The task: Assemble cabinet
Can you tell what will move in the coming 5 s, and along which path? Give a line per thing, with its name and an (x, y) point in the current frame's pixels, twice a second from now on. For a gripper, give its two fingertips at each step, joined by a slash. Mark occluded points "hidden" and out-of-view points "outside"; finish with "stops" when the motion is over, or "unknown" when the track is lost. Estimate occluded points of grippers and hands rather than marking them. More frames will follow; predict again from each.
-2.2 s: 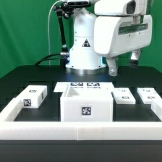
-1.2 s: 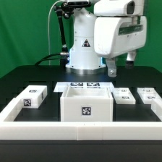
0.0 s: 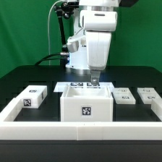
white cabinet body: (87, 104) (87, 104) (87, 104) (87, 104) (87, 104) (87, 104) (87, 104) (87, 104) (85, 103) (84, 102) (87, 105)
gripper: (93, 84)/(92, 75) (93, 86)/(92, 76) (92, 91)/(92, 81) (91, 95)/(92, 86) (97, 93)/(98, 85) (95, 94)/(97, 85) (97, 97)/(98, 88) (95, 99)/(96, 91) (95, 95)/(95, 95) (95, 95)/(95, 95) (96, 99)/(96, 99)

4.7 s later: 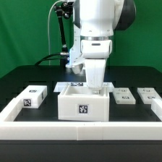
white cabinet body: (84, 102) (88, 107) (97, 110) (111, 112) (128, 112) (135, 113) stops
gripper: (95, 96)/(95, 95) (100, 102)/(100, 102) (102, 103)/(101, 103) (116, 104)/(116, 104) (127, 104)/(126, 104) (138, 105)/(138, 104) (140, 109)/(134, 100) (141, 111)/(133, 99) (143, 88)/(136, 80) (144, 81)/(139, 74) (150, 87)/(146, 80)

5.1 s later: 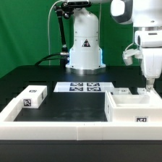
white cabinet door: (150, 96) (150, 96) (150, 96) (151, 97) (149, 93) (143, 86) (137, 86) (137, 85) (136, 85) (137, 86) (136, 87)
gripper: (150, 90)/(146, 82) (151, 97)/(147, 88) (150, 98)/(146, 90) (148, 94)/(148, 93) (147, 92)/(146, 91) (139, 81)/(139, 80) (134, 82)/(134, 82) (134, 81)/(133, 81) (134, 81)/(134, 81) (134, 83)/(134, 82) (133, 83)/(133, 82)

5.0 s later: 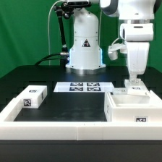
white cabinet door: (136, 87) (136, 88) (136, 89) (142, 94) (143, 96) (147, 99) stops
gripper: (133, 83)/(133, 82) (132, 85)/(132, 84) (134, 87)/(134, 86) (138, 90)/(137, 89) (140, 93)/(139, 92) (143, 97)/(142, 96) (142, 98)/(141, 95) (145, 103)/(139, 91) (145, 103)/(139, 91) (144, 94)/(138, 84) (137, 77)/(132, 69)

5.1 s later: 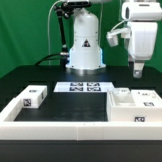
white cabinet door: (124, 96) (124, 96) (124, 96) (124, 96) (124, 96) (124, 96) (124, 96) (124, 96) (124, 89) (118, 85) (115, 84)
gripper: (137, 77)/(132, 70) (134, 78)/(130, 71) (131, 82)/(127, 75) (126, 87)/(123, 79) (126, 94)/(124, 86) (126, 98)/(124, 89) (125, 97)/(124, 92) (124, 95)/(124, 94) (124, 90)/(124, 89) (120, 76)/(120, 75) (117, 82)/(117, 81)

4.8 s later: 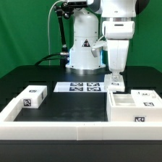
white cabinet door: (114, 83) (117, 85) (118, 86) (119, 87) (119, 87) (122, 94) (123, 97) (126, 99) stops
gripper: (115, 80)/(115, 79) (119, 83)/(119, 82) (119, 84)/(119, 83) (120, 84)/(119, 84) (119, 85)/(119, 84) (123, 92)/(122, 91) (122, 93)/(121, 93) (125, 99)/(124, 98) (126, 102)/(123, 97) (128, 106)/(121, 93) (128, 106)/(121, 93)

